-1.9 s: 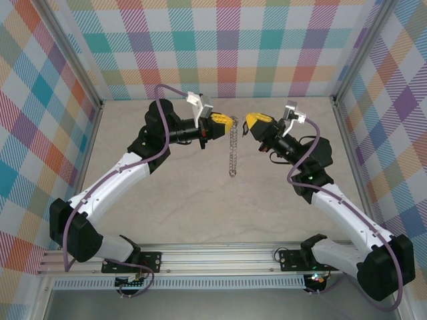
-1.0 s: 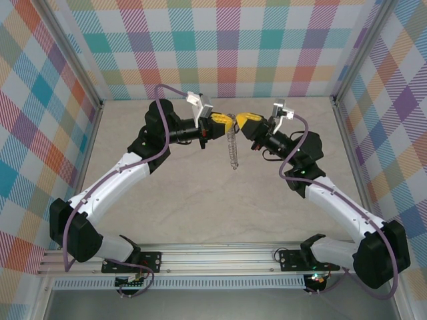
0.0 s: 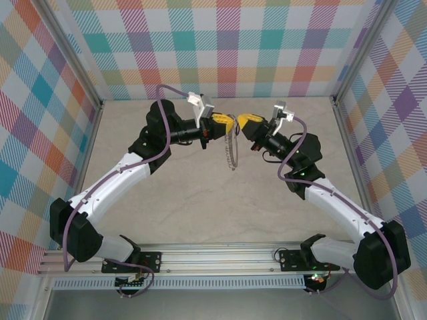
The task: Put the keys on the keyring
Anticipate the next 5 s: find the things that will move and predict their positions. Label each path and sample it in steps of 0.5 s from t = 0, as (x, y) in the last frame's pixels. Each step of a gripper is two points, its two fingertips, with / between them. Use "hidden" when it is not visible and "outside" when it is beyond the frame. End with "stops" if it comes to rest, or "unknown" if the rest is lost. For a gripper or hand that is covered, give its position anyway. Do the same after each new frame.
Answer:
large metal keyring with small rings: (232, 142) (232, 141) (232, 144) (223, 149) (226, 150) (228, 145) (228, 148) (228, 153) (226, 154) (222, 154) (211, 154)
key with black tag: (238, 128) (240, 135) (248, 177) stops
robot's left gripper: (233, 122)/(233, 122) (233, 122)/(233, 122) (232, 120)/(232, 120) (223, 128)/(223, 128) (226, 131)/(226, 131) (227, 122)/(227, 122) (227, 122)/(227, 122) (228, 132)/(228, 132) (227, 134)/(228, 134) (221, 134)/(221, 134) (206, 137)/(206, 137)
robot's right gripper: (241, 116)/(241, 116) (245, 118)/(245, 118) (246, 119)/(246, 119) (248, 142)/(255, 143) (251, 129)/(256, 126) (260, 128)/(265, 126) (259, 128)/(264, 126) (255, 131)/(260, 130) (254, 131)/(259, 130) (252, 143)/(259, 146) (246, 174)/(253, 178)

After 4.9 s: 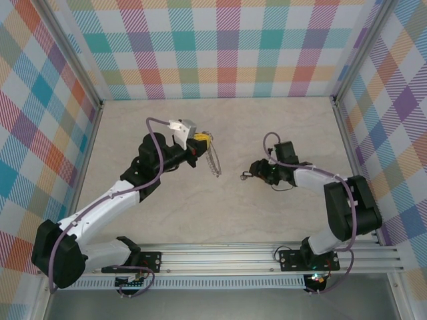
large metal keyring with small rings: (211, 154) (211, 156) (208, 156) (207, 156) (208, 156) (209, 157) (208, 156) (214, 155) (222, 154) (227, 153) (229, 153)
key with black tag: (248, 175) (248, 175) (247, 175) (247, 175) (247, 175) (246, 175) (244, 172) (246, 159) (249, 144) (249, 135) (244, 136)
robot's left gripper: (209, 138)/(209, 138) (203, 137)/(203, 138) (203, 138)/(203, 138) (202, 136)/(202, 136) (202, 137)/(202, 137) (202, 137)/(202, 137) (202, 137)/(202, 137) (209, 135)/(209, 135) (221, 133)/(221, 133) (230, 133)/(230, 133) (232, 134)/(232, 134)
robot's right gripper: (250, 171)/(256, 175) (242, 171)/(248, 174) (242, 172)/(247, 174) (240, 171)/(245, 173) (238, 170)/(243, 171) (239, 172)/(242, 173) (241, 172)/(241, 173) (251, 127)/(251, 127) (253, 123)/(253, 123) (255, 127)/(255, 127) (237, 138)/(237, 137)

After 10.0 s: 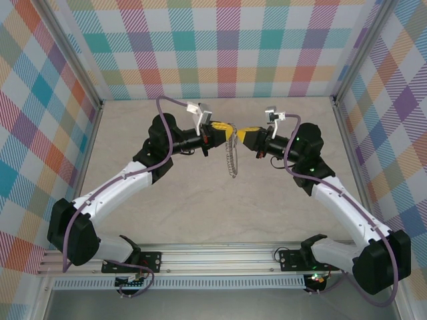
large metal keyring with small rings: (232, 150) (232, 151) (231, 147) (231, 145) (231, 144) (231, 144) (230, 145) (228, 143) (231, 141) (228, 141) (227, 133)
key with black tag: (236, 139) (236, 139) (234, 137) (235, 136) (236, 136) (236, 136) (236, 135) (231, 137) (233, 133) (233, 132) (230, 127)
robot's left gripper: (232, 129)/(232, 129) (231, 129)/(231, 129) (230, 126)/(230, 126) (229, 123)/(229, 123) (231, 123)/(231, 123) (231, 122)/(231, 122) (231, 121)/(231, 122) (230, 121)/(230, 121) (218, 111)/(224, 116) (209, 101)/(217, 107) (220, 106)/(223, 110)
robot's right gripper: (238, 132)/(238, 132) (239, 133)/(239, 133) (238, 135)/(239, 134) (249, 127)/(251, 125) (243, 120)/(244, 119) (235, 123)/(236, 122) (233, 126)/(234, 125) (234, 127)/(234, 127) (240, 124)/(240, 124) (235, 123)/(235, 123) (231, 119)/(231, 119)

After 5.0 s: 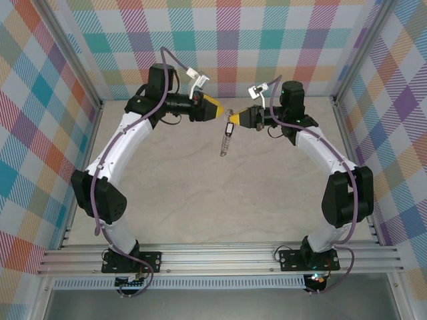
large metal keyring with small rings: (227, 133) (227, 139) (226, 137) (226, 138) (226, 138) (225, 136) (226, 136) (232, 137) (236, 138) (233, 137) (232, 137)
key with black tag: (230, 127) (229, 127) (229, 127) (229, 127) (230, 126) (231, 125) (233, 125) (236, 126) (238, 126) stops
robot's left gripper: (220, 106)/(223, 110) (224, 111)/(226, 113) (226, 113)/(227, 115) (227, 115)/(228, 116) (229, 115)/(229, 115) (230, 121)/(230, 121) (233, 114)/(233, 114) (236, 116)/(236, 116) stops
robot's right gripper: (231, 119)/(231, 119) (231, 119)/(230, 119) (230, 118)/(230, 118) (230, 118)/(230, 118) (230, 118)/(230, 118) (245, 123)/(247, 122) (241, 121)/(242, 120) (242, 118)/(242, 117) (241, 119)/(241, 119) (241, 123)/(241, 123) (248, 121)/(248, 119)

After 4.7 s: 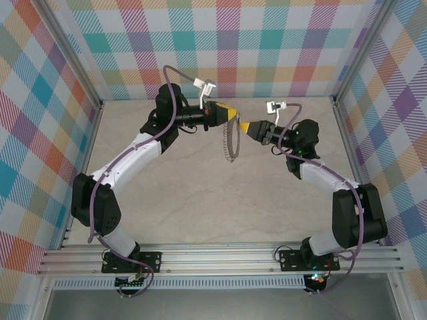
robot's right gripper: (241, 125)/(241, 125) (248, 117)/(248, 114) (245, 116)/(244, 114) (245, 119)/(244, 118) (245, 120)/(244, 120) (245, 120)/(245, 120) (246, 127)/(246, 127) (238, 129)/(238, 129) (253, 132)/(254, 131) (252, 119)/(254, 118) (246, 106)/(246, 106)

